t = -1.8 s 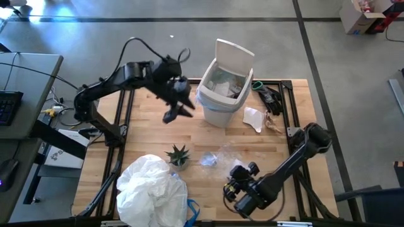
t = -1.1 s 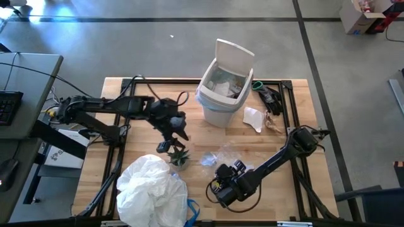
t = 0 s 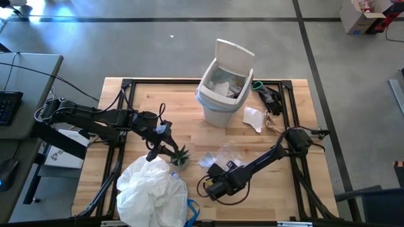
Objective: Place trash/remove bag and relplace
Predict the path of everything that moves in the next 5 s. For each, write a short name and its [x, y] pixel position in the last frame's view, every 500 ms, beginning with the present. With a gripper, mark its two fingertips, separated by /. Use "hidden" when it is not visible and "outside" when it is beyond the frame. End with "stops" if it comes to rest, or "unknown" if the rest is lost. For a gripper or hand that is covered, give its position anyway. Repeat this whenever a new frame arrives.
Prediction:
crumpled pale blue paper: [208, 160] [203, 158] [198, 156] stops
robot's right gripper: [216, 179]/[216, 179] [212, 172]/[212, 172] [217, 173]/[217, 173] [212, 183]/[213, 181] [207, 183]/[209, 181] [198, 184]/[200, 180] [198, 184]/[199, 180] [200, 182]/[200, 182] [197, 176]/[197, 176] [197, 165]/[197, 165] [201, 145]/[201, 145]

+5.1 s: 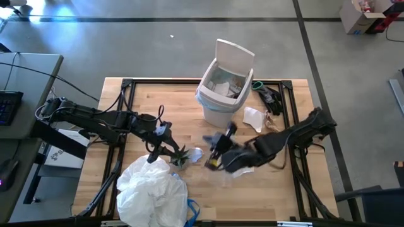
robot's left gripper: [179, 149]/[177, 155] [181, 148]/[179, 154] [186, 154]/[184, 160] [189, 157]/[187, 163] [190, 157]/[188, 163] [198, 163]/[196, 169] [208, 176]/[205, 183] [213, 176]/[211, 183] [213, 177]/[210, 181] [211, 182]/[211, 182] [214, 186]/[214, 186]
robot's right gripper: [203, 136]/[203, 136] [218, 86]/[218, 86] [222, 76]/[222, 76] [227, 83]/[229, 82] [222, 91]/[229, 85] [215, 135]/[220, 127] [214, 174]/[218, 166] [228, 191]/[233, 183] stops

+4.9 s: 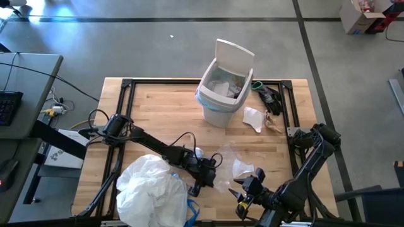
small clear plastic bag: [219, 180] [219, 177] [219, 178] [218, 178] [219, 178] [219, 175] [219, 173] [219, 172] [219, 172] [219, 174] [217, 177]
robot's left gripper: [214, 186]/[214, 186] [212, 183]/[212, 183] [213, 184]/[213, 184] [212, 185]/[212, 185] [213, 185]/[213, 185] [214, 179]/[214, 179] [211, 177]/[211, 177] stops
robot's right gripper: [229, 188]/[234, 180] [231, 194]/[236, 187] [226, 198]/[230, 190] [225, 195]/[229, 188] [225, 190]/[225, 189] [228, 194]/[228, 194] [225, 190]/[227, 188] [218, 187]/[224, 180] [217, 181]/[217, 181] [228, 189]/[228, 189] [228, 187]/[230, 185]

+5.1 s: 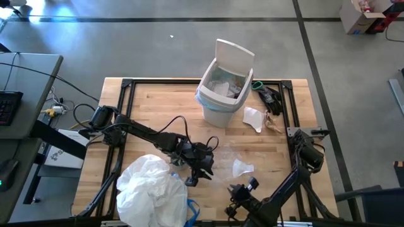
small clear plastic bag: [217, 178] [212, 185] [208, 188] [205, 189] [204, 189] [203, 189] [203, 189] [203, 189] [203, 189] [204, 185] [205, 180]
robot's left gripper: [213, 176]/[211, 179] [209, 178]/[209, 179] [197, 185]/[196, 188] [195, 186]/[194, 190] [197, 186]/[196, 190] [198, 186]/[197, 190] [197, 188]/[195, 192] [196, 188]/[194, 192] stops
robot's right gripper: [228, 188]/[230, 185] [222, 195]/[224, 192] [209, 197]/[210, 194] [209, 193]/[210, 190] [210, 193]/[210, 193] [210, 184]/[210, 184] [211, 181]/[212, 181] [206, 187]/[209, 180] [206, 190]/[207, 188] [210, 187]/[210, 187] [213, 182]/[213, 182]

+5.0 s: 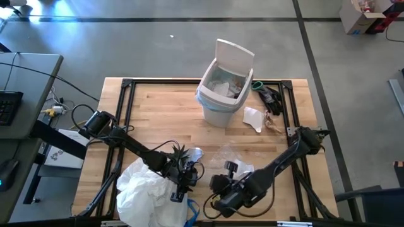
small potted succulent: [179, 158] [179, 158] [179, 158] [179, 158] [179, 158] [179, 158] [179, 158] [174, 157] [169, 156] stops
small clear plastic bag: [205, 180] [205, 143] [215, 88] [217, 85] [220, 81] [222, 85] stops
robot's left gripper: [194, 186]/[193, 191] [194, 186]/[193, 191] [194, 188]/[192, 192] [193, 188]/[192, 192] [193, 188]/[192, 192] [195, 189]/[194, 193] [198, 181]/[197, 185] [198, 176]/[196, 181] [198, 175]/[196, 182] [195, 175]/[192, 182] [195, 175]/[193, 181]
robot's right gripper: [213, 182]/[213, 182] [210, 144]/[210, 144] [219, 91]/[219, 91] [229, 84]/[229, 84] [228, 86]/[233, 82] [226, 89]/[233, 84] [221, 127]/[227, 119] [230, 150]/[236, 141] [230, 148]/[236, 139] [230, 149]/[236, 140] [228, 153]/[234, 144]

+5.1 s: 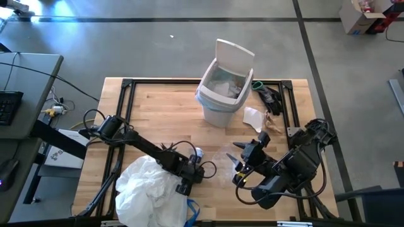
robot's left gripper: [195, 177]/[193, 180] [196, 180]/[196, 180] [209, 136]/[209, 136] [219, 73]/[219, 73] [224, 73]/[225, 78] [217, 72]/[219, 81] [173, 89]/[172, 99] [146, 107]/[146, 114] [140, 117]/[140, 123] [143, 125]/[143, 130] [143, 126]/[143, 131]
robot's right gripper: [228, 153]/[234, 144] [228, 153]/[234, 143] [225, 157]/[231, 148] [220, 173]/[225, 164] [218, 175]/[224, 166] [218, 175]/[224, 166] [202, 174]/[206, 167] [196, 167]/[198, 162] [196, 155]/[199, 151] [197, 153]/[201, 150] [194, 157]/[198, 154]

